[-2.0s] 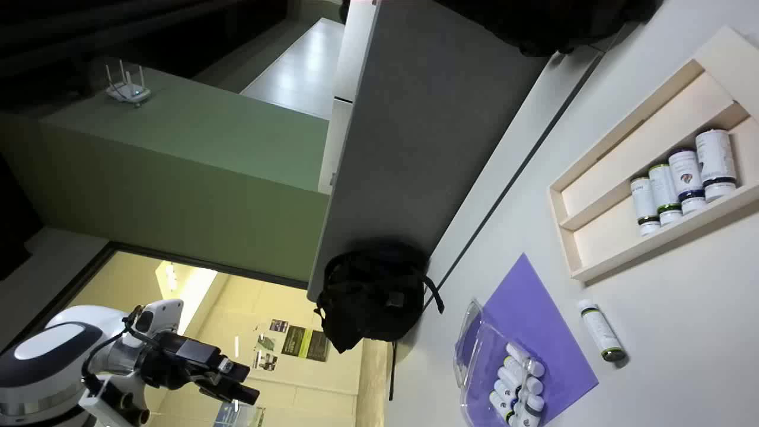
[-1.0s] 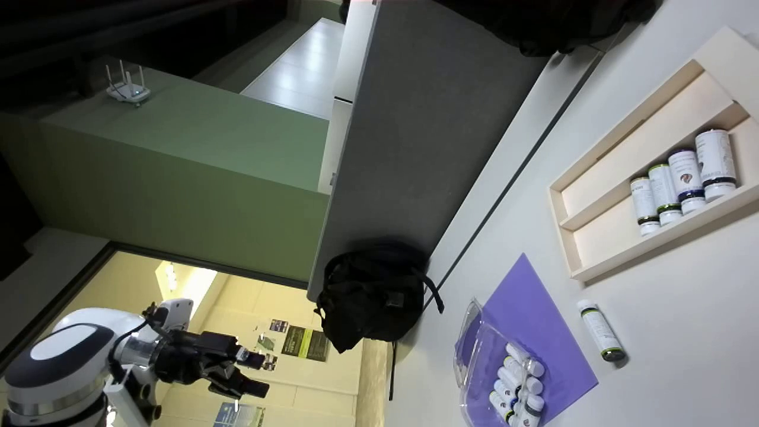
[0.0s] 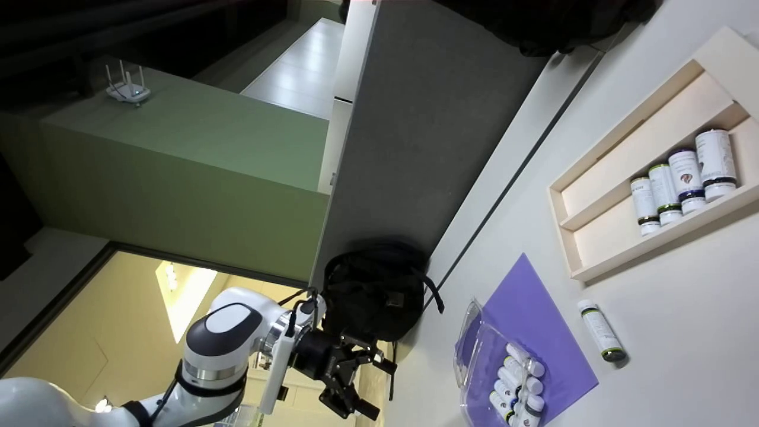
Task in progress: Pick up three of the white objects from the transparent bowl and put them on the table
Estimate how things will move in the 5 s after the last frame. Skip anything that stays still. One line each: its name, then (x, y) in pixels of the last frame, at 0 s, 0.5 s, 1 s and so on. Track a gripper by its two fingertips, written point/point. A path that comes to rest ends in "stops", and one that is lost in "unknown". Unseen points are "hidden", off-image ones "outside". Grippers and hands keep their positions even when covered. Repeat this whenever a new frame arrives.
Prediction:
white bottle with dark band: (523, 376) (523, 376) (523, 376) (523, 376) (523, 376) (522, 379) (521, 381) (521, 381) (521, 381) (521, 386) (522, 397)
gripper: (393, 370)/(376, 411) (396, 368)/(380, 410) (448, 347)/(434, 392) (490, 367)/(470, 412) (504, 379)/(482, 424) (504, 380)/(487, 426) (501, 393)/outside (500, 362)/(495, 411) (500, 354)/(495, 401) (504, 362)/(497, 408) (510, 379)/(504, 405)

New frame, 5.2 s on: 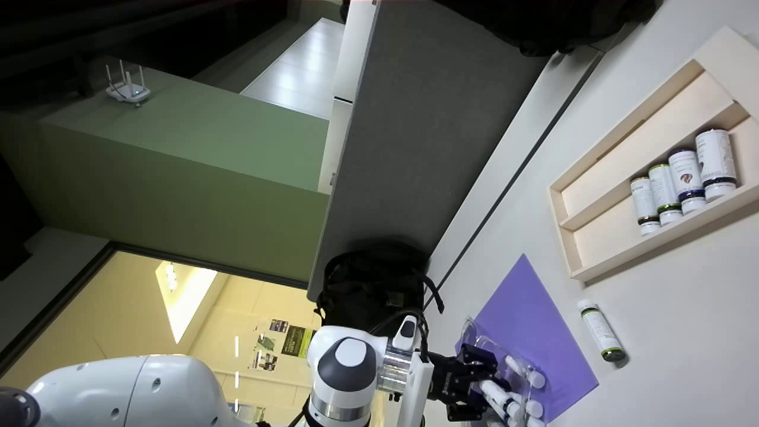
white bottle with green band: (515, 409) (519, 407) (522, 407) (523, 407) (523, 407) (521, 407) (516, 407) (510, 407) (509, 408) (501, 408) (471, 397)
white bottle with dark band: (522, 401) (524, 398) (527, 394) (529, 393) (529, 393) (528, 395) (527, 399) (526, 403) (524, 405) (516, 406) (487, 394)
white bottle with blue band: (500, 399) (518, 396) (511, 407) (506, 413) (506, 413) (505, 415) (503, 419) (501, 423) (500, 425) hidden (497, 423)
gripper: (511, 383)/(505, 404) (498, 381)/(492, 401) (471, 353)/(464, 370) (475, 378)/(459, 405) (495, 388)/(471, 426) (517, 382)/(497, 424) (513, 377)/(500, 422) (515, 376)/(506, 413) (515, 381)/(509, 410) (512, 382)/(503, 408) (481, 371)/(472, 395)

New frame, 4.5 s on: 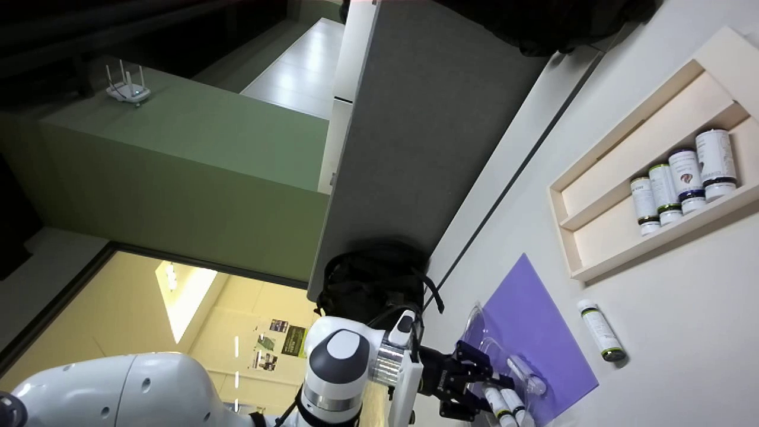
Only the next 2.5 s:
white bottle with green band: (500, 408) (469, 396) (476, 365) (499, 336) (527, 341) (547, 346)
white bottle with dark band: (516, 406) (485, 393) (492, 362) (517, 332) (546, 337) (566, 343)
gripper: (510, 382)/(501, 408) (480, 369)/(471, 393) (488, 338)/(477, 361) (511, 305)/(498, 330) (542, 306)/(526, 330) (563, 319)/(545, 341)

